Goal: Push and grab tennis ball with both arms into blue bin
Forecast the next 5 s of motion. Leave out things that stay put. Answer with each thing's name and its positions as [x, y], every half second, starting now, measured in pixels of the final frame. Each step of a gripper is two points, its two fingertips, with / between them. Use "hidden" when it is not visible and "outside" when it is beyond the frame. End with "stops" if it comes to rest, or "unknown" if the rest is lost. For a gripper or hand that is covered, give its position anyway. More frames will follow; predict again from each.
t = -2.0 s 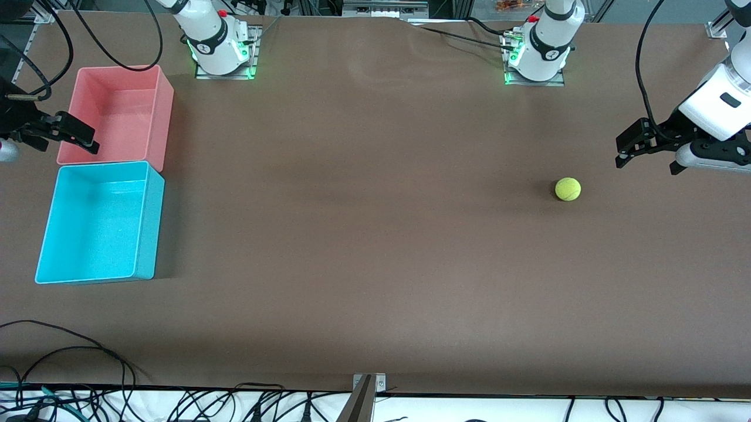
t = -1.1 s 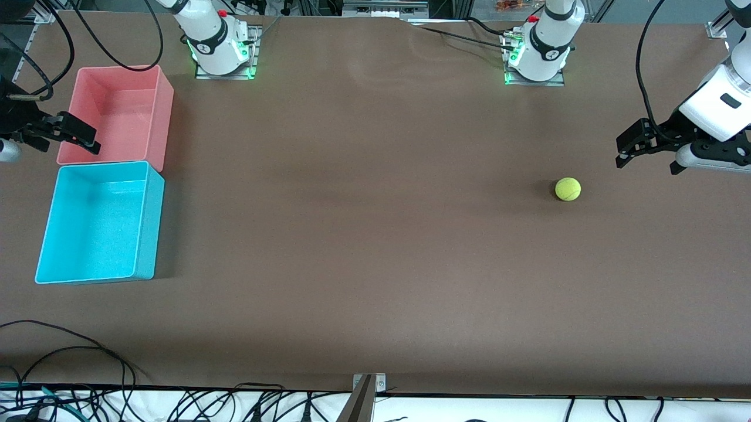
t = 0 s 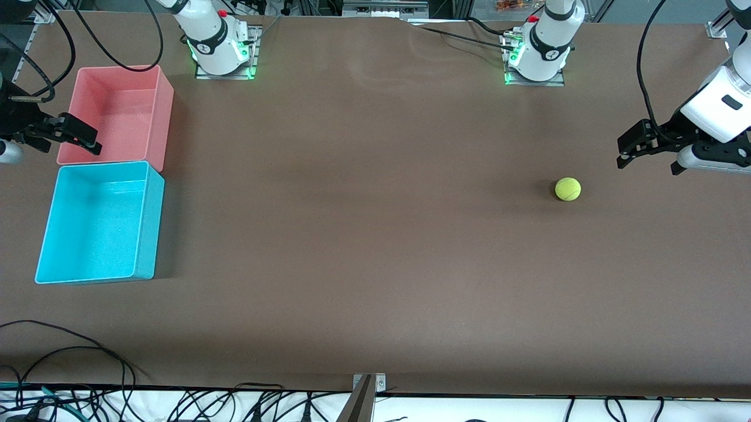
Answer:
robot's left gripper: [621, 164]/[671, 170] [621, 164]/[671, 170] [621, 164]/[671, 170] [621, 164]/[671, 170] [621, 163]/[671, 170] [621, 163]/[671, 169] [621, 163]/[671, 169] [625, 164]/[675, 170] [680, 178]/[726, 176] [711, 188]/[735, 183] [712, 182]/[712, 181]

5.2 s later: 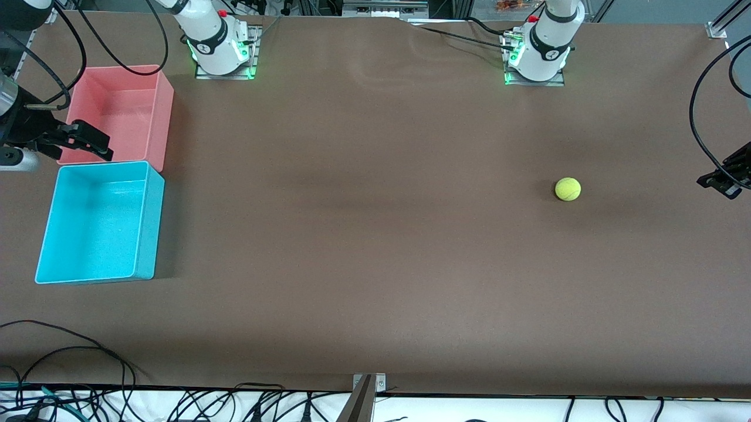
yellow tennis ball: [568, 189] [568, 189] [568, 189] [568, 189] [568, 189] [568, 189] [556, 188] [507, 184] [456, 173] [408, 162] [359, 151]
robot's left gripper: [701, 183]/[701, 182] [676, 189]/[676, 189] [640, 200]/[640, 200] [609, 208]/[609, 207] [608, 203]/[608, 203] [613, 198]/[613, 198] [582, 194]/[582, 193] [518, 191]/[518, 191] [493, 193]/[493, 193] [539, 198]/[539, 198] [586, 194]/[586, 194]

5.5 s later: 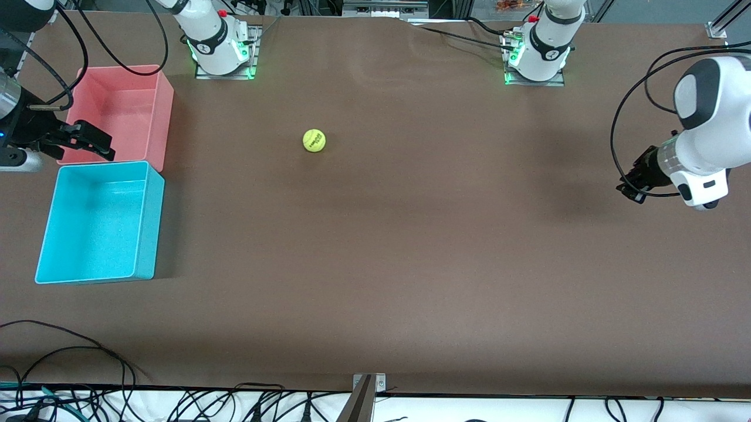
yellow tennis ball: [313, 141] [296, 132] [286, 126] [284, 125] [286, 126] [287, 127] [288, 129] [289, 130] [284, 138] [277, 149] [261, 162]
robot's left gripper: [619, 188]/[622, 182] [625, 179]/[651, 159] [627, 168]/[667, 163] [607, 158]/[654, 167] [612, 159]/[660, 174] [621, 158]/[671, 175] [619, 158]/[669, 175] [618, 158]/[669, 175] [620, 157]/[671, 174] [625, 153]/[677, 167] [624, 150]/[677, 164]
robot's right gripper: [63, 156]/[111, 157] [71, 149]/[119, 149] [83, 150]/[129, 149] [140, 151]/[181, 147] [207, 141]/[241, 132] [250, 130]/[280, 122] [266, 130]/[295, 122] [271, 131]/[297, 123] [277, 131]/[295, 125] [274, 144]/[294, 139] [247, 161]/[271, 158]

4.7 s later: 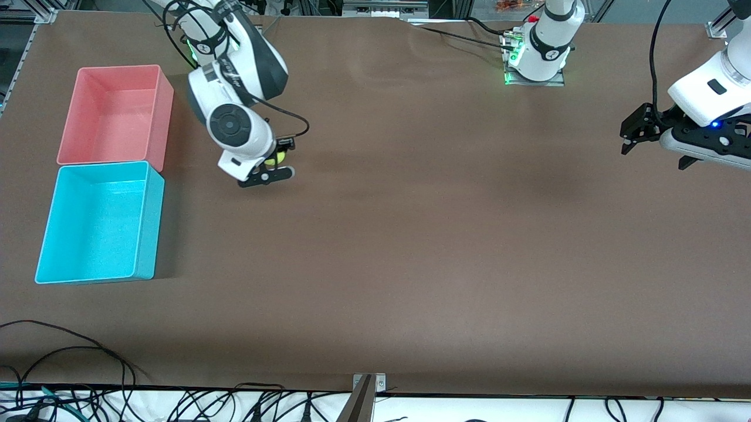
yellow tennis ball: [273, 155] [251, 166] [229, 172] [178, 186] [140, 190] [108, 193] [122, 192] [137, 188] stops
robot's right gripper: [260, 154]/[282, 150] [239, 164]/[263, 161] [221, 168]/[246, 164] [163, 187]/[189, 179] [96, 199]/[120, 187] [104, 198]/[120, 186] [122, 195]/[134, 183] [125, 193]/[139, 179] [107, 199]/[123, 181] [81, 206]/[104, 190] [81, 212]/[116, 202]

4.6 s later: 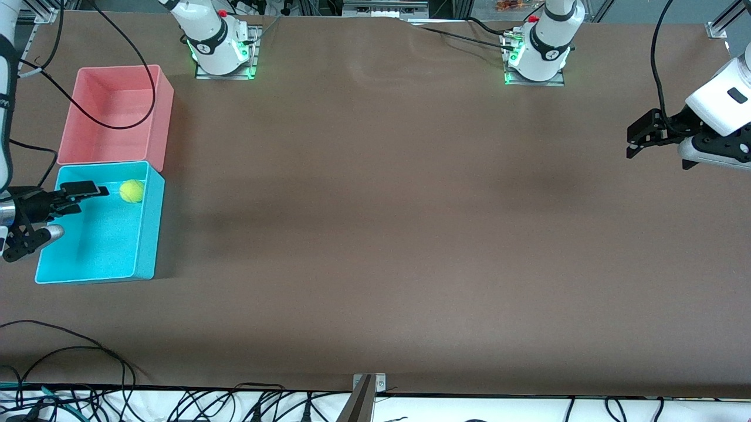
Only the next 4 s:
robot's right gripper: [80, 207]/[106, 191] [80, 211]/[116, 203] [44, 204]/[84, 204] [39, 200]/[83, 203] [53, 170]/[98, 173] [53, 164]/[99, 166] [52, 153]/[97, 155] [49, 150]/[95, 152] [49, 147]/[96, 149]

